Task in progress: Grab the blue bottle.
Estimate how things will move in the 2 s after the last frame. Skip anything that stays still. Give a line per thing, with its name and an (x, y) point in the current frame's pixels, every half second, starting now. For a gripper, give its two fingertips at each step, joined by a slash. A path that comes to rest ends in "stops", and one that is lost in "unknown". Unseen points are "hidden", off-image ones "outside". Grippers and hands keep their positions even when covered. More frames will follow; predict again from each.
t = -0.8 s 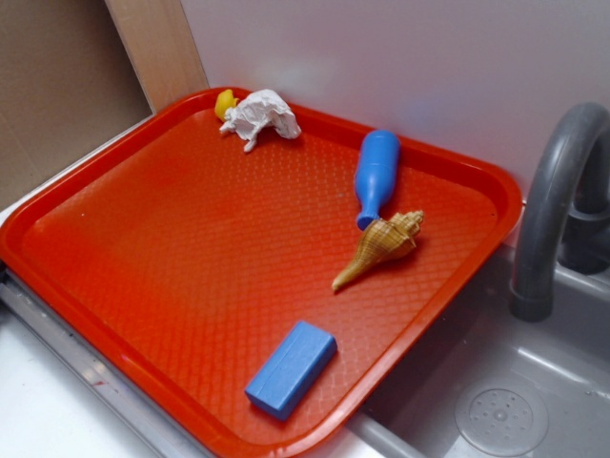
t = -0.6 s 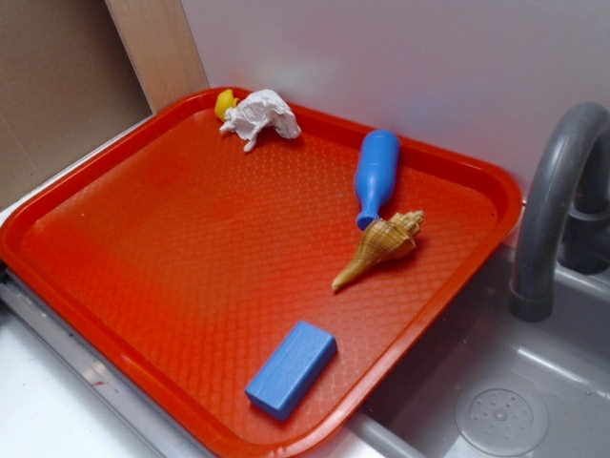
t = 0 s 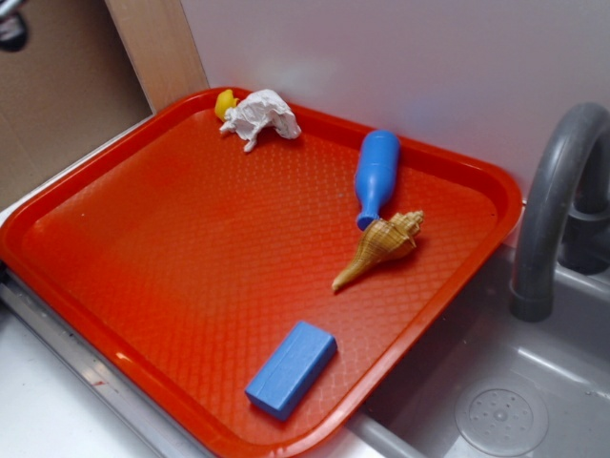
blue plastic bottle: (376, 176) (376, 176) (376, 176) (366, 180) (340, 190)
robot's right gripper: outside/(13, 40) (153, 65)/(214, 60) (278, 126)/(348, 118) (331, 192)/(398, 196) (347, 201)/(401, 208)

